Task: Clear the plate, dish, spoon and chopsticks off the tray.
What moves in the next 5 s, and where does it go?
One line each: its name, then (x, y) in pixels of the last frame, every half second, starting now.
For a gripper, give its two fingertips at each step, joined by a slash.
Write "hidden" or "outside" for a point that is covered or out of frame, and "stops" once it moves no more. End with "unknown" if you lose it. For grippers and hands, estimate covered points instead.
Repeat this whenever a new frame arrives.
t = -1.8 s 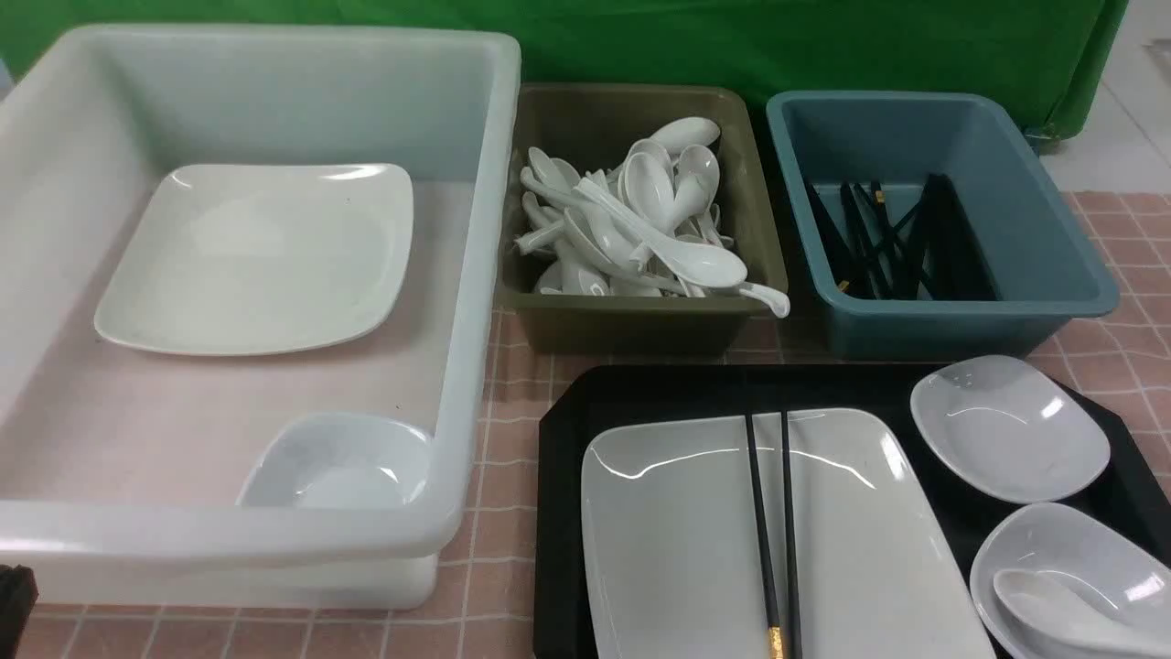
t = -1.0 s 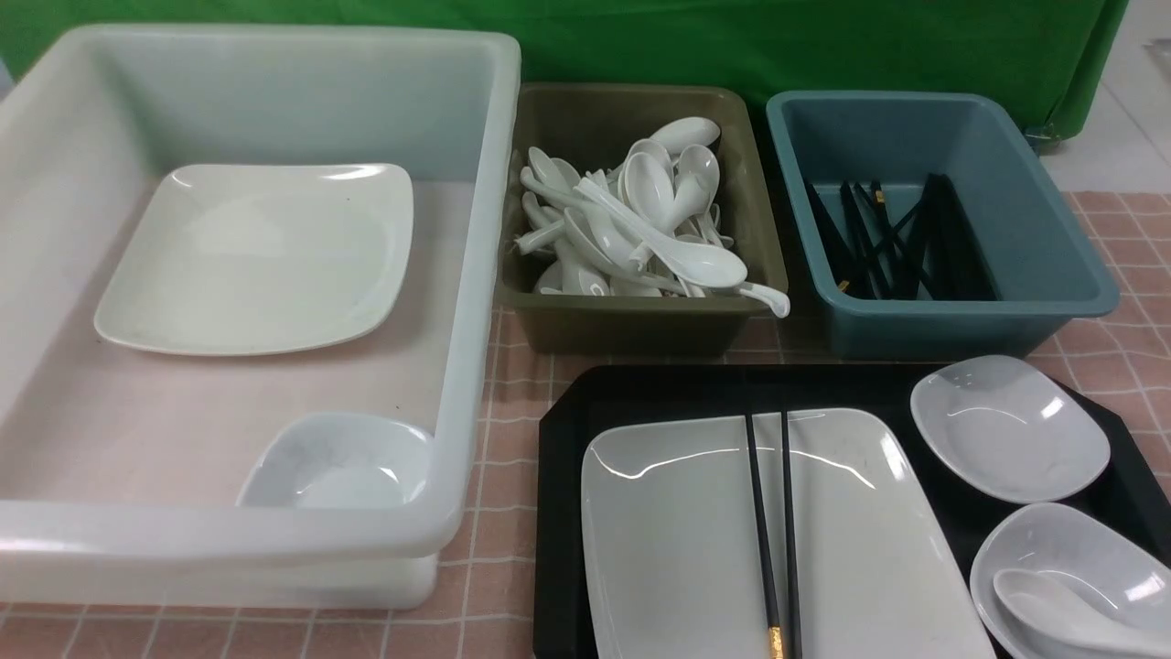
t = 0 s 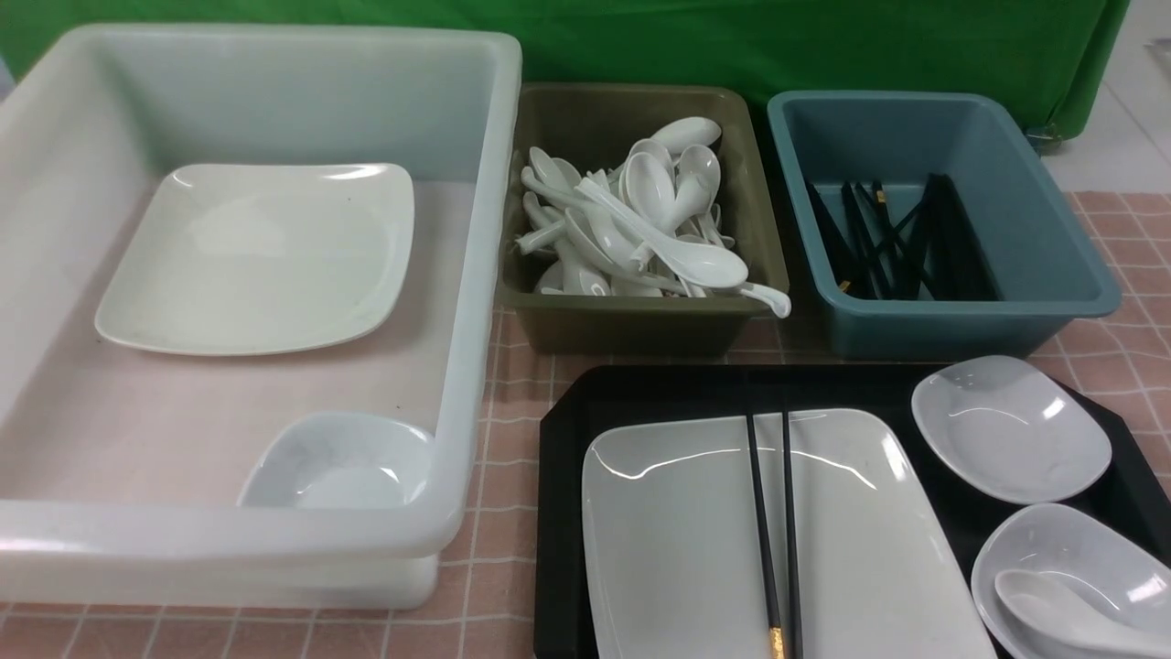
white ceramic spoon: (1087, 619) (1087, 619) (1087, 619) (1087, 619) (1087, 619) (1096, 504) hidden hidden hidden (644, 218) (644, 218)
robot's left gripper: outside (197, 392)/(197, 392) (590, 576)/(590, 576) (854, 536)/(854, 536) (865, 539)/(866, 539) (864, 488)/(865, 489) (660, 173)/(661, 173) (626, 256)/(627, 256) (754, 380)/(755, 380) (793, 619)/(828, 638) (761, 610)/(838, 648)
robot's right gripper: outside (1153, 655)/(1158, 653) outside (1103, 629)/(1163, 590) outside/(1124, 625) (1083, 566)/(1126, 539) (792, 118)/(833, 117) (650, 122)/(696, 132) (833, 58)/(852, 55) outside outside

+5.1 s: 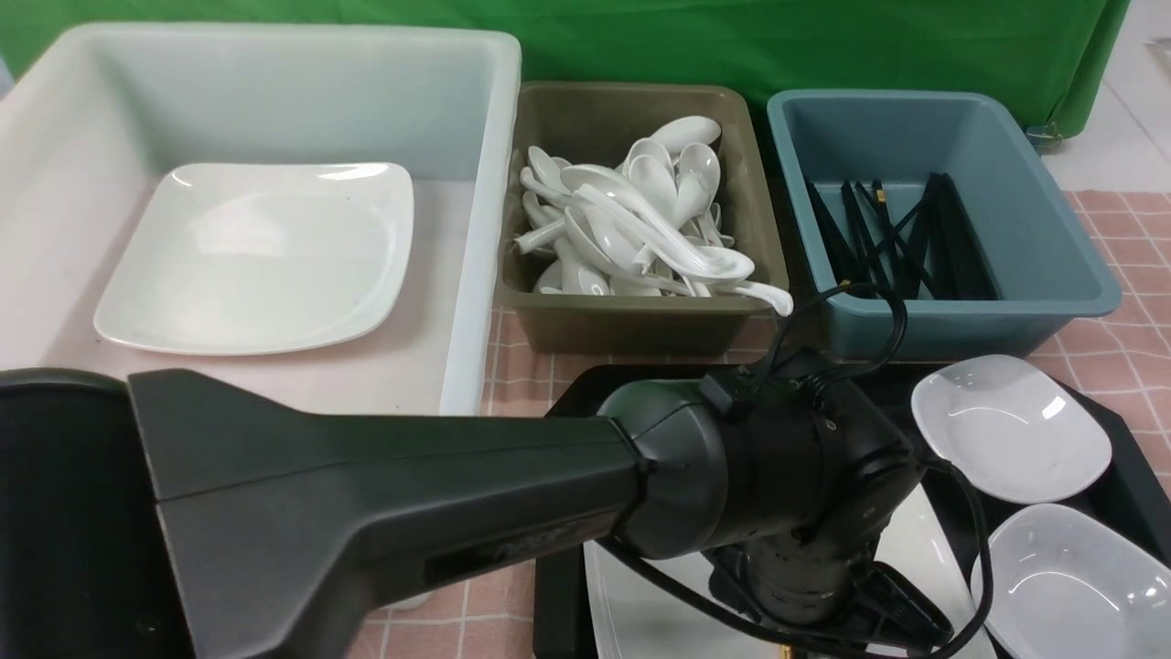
pair of black chopsticks: (783, 542) (858, 522) (1019, 99) (951, 122) (909, 166) (891, 214) (886, 231) stops
small white dish: (1080, 591) (1080, 591) (1080, 591) (1080, 591) (1080, 591) (1080, 591) (1080, 591) (1080, 591) (1081, 590) (1090, 583) (1079, 436)
robot's left gripper: (776, 611)/(831, 639) (816, 595)/(834, 604) (989, 145)/(1011, 150) (921, 154)/(936, 157) (886, 228)/(912, 236) (785, 193)/(808, 201) (710, 456)/(712, 457) (871, 595)/(873, 597) (876, 587)/(878, 589) (874, 588)/(876, 590) (775, 424)/(776, 425)
robot's right gripper: outside outside outside outside outside outside (1153, 639)/(1158, 637) outside/(1116, 629) outside/(1093, 646) outside/(1063, 656) (1103, 519)/(1113, 511)

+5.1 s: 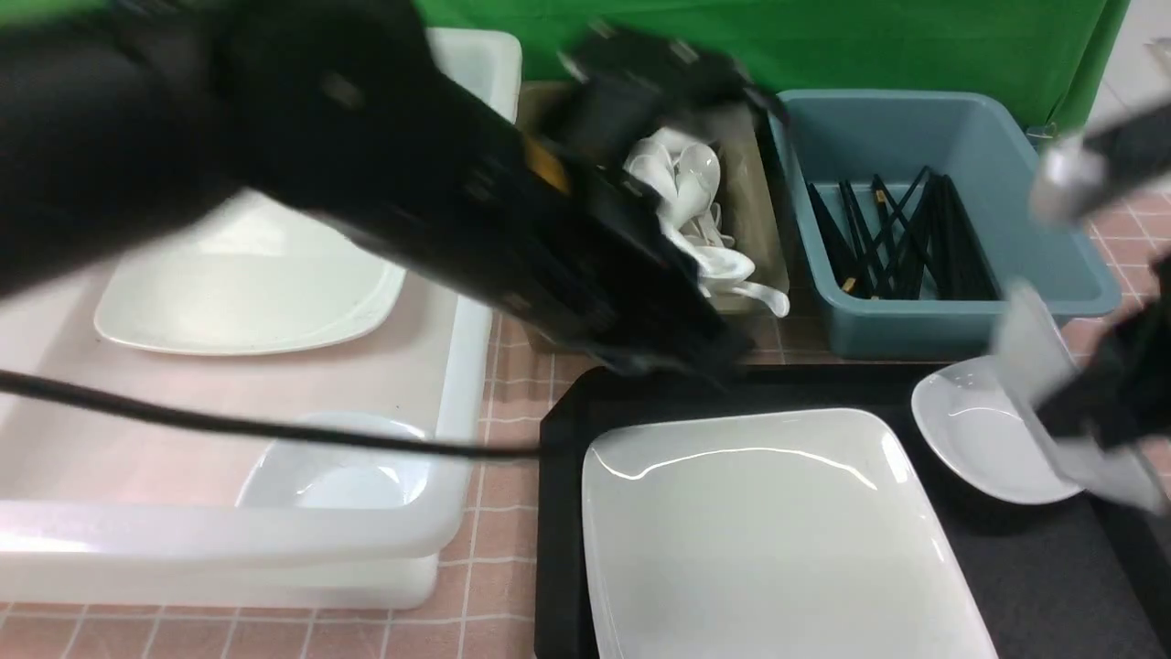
small white dish: (1076, 399) (428, 247) (324, 399) (343, 451) stops
small white dish: (1010, 428) (1010, 428) (1010, 428) hidden (1010, 428) (1010, 428) (1010, 428) (1012, 427) (1025, 423) (947, 423) (575, 333)
robot's left gripper: (699, 338)/(700, 339) (170, 186)/(172, 187) (7, 332)/(10, 332) (27, 313)/(30, 313) (56, 308)/(58, 308) (203, 391)/(205, 391) (509, 378)/(511, 379) (744, 402)/(746, 403) (730, 417)/(732, 418) (705, 381)/(706, 382) (237, 188)/(239, 189)
robot's right gripper: (1050, 418)/(1061, 411) (418, 275)/(427, 267) (294, 447)/(301, 438) (315, 485)/(337, 460) (292, 317)/(334, 283) (741, 229)/(745, 226) (1012, 487)/(1069, 451) (964, 500)/(1018, 456) (967, 476)/(986, 459) (982, 413)/(990, 406) (565, 197)/(574, 187)

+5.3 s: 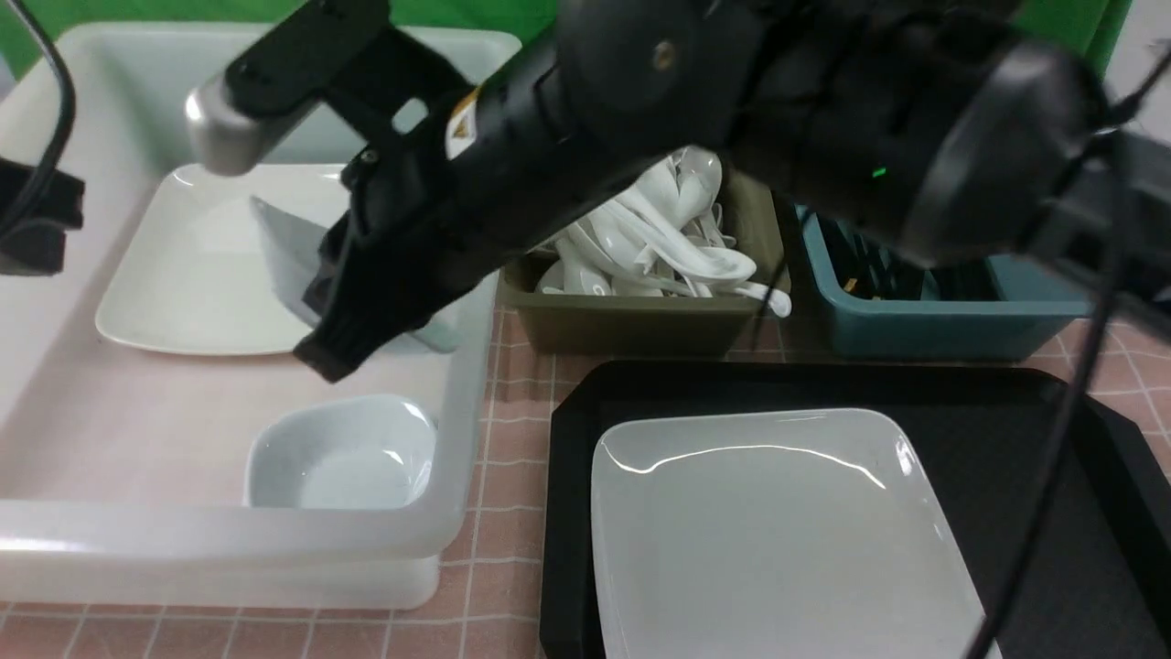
small white dish: (351, 278) (344, 387) (339, 454) stops
white square plate: (785, 553) (785, 553) (785, 553) (785, 553) (785, 553) (785, 553) (785, 553) (784, 542) (800, 482) (765, 113) (349, 59)
robot's left gripper: (53, 252)/(56, 252) (117, 339)/(119, 339) (122, 330)/(124, 330) (259, 361)/(261, 362) (329, 438)/(330, 438) (633, 482)/(634, 483) (743, 573)/(745, 574) (717, 544)/(718, 545) (492, 333)/(494, 334) (180, 206)/(182, 206) (28, 195)/(30, 194)
robot's right gripper: (330, 302)/(338, 291) (322, 413)/(332, 399) (295, 380)/(343, 313) (752, 131)/(756, 127) (1074, 408)/(1079, 406) outside outside outside (999, 547)/(1009, 549) (977, 148)/(986, 153) (514, 32)/(523, 37)

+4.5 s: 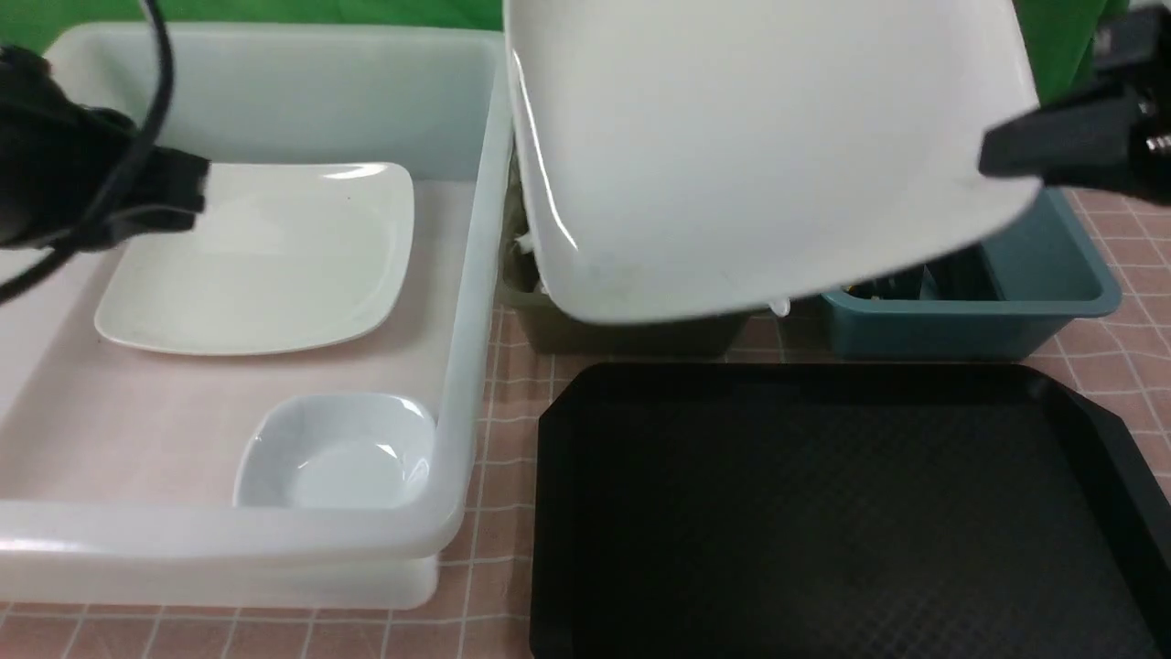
white square plate: (765, 113) (349, 59) (269, 116) (245, 224) (241, 263) (251, 256) stops
robot's left gripper: (180, 206)/(182, 206) (28, 195)/(30, 194) (23, 202)/(25, 202) (19, 203)/(21, 203) (19, 238)/(21, 238) (243, 269)/(244, 270) (68, 325)/(71, 326) (19, 479)/(21, 480) (14, 472)/(17, 474) outside (43, 582)/(46, 582)
robot's right gripper: (977, 148)/(986, 153) (514, 32)/(523, 37) (401, 159)/(409, 164) (390, 139)/(419, 160) (407, 137)/(436, 149) outside outside outside outside stops

